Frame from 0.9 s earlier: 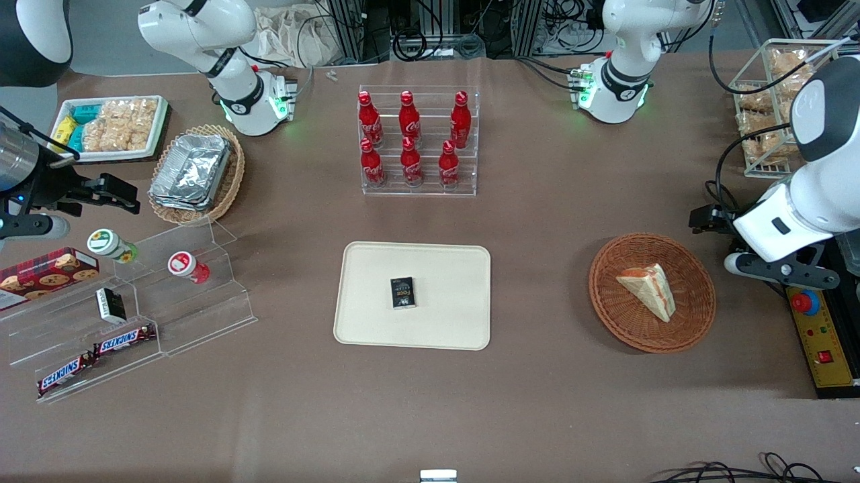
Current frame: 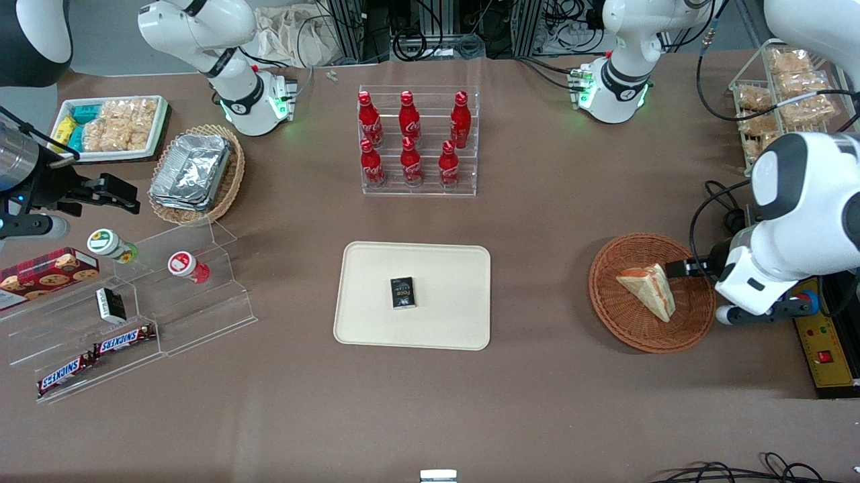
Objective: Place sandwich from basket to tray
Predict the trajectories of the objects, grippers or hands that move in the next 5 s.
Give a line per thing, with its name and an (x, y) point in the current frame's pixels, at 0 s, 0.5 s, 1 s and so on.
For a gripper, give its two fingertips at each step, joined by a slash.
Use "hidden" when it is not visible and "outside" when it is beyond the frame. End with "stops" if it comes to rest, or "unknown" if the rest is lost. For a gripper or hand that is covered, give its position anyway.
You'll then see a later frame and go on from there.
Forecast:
gripper: (672, 279)/(717, 272) (651, 296)/(684, 275) (655, 289)/(685, 267) (646, 292)/(674, 270) (647, 292)/(661, 281) (670, 286)/(680, 280) (646, 272)/(657, 270) (505, 270)/(514, 271) (482, 287)/(490, 287) (465, 287)/(473, 287) (455, 295)/(485, 293)

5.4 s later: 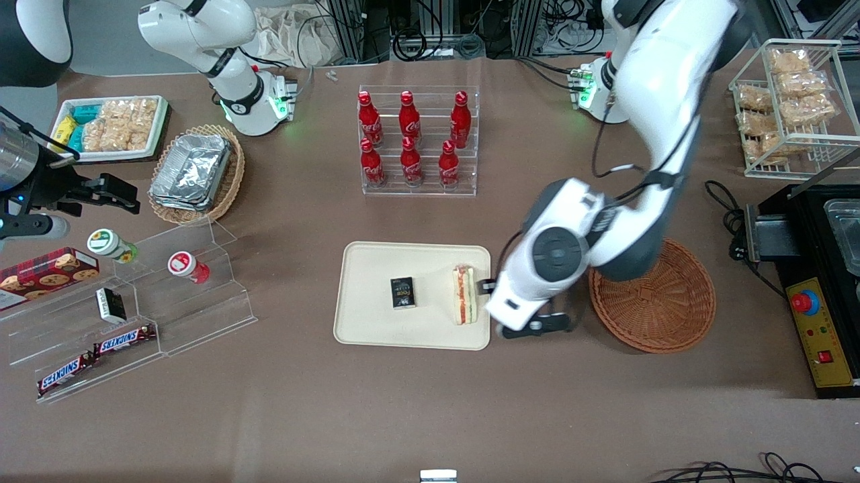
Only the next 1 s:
gripper: (491, 296)/(532, 289) (568, 256)/(613, 247) (637, 238)/(686, 231)

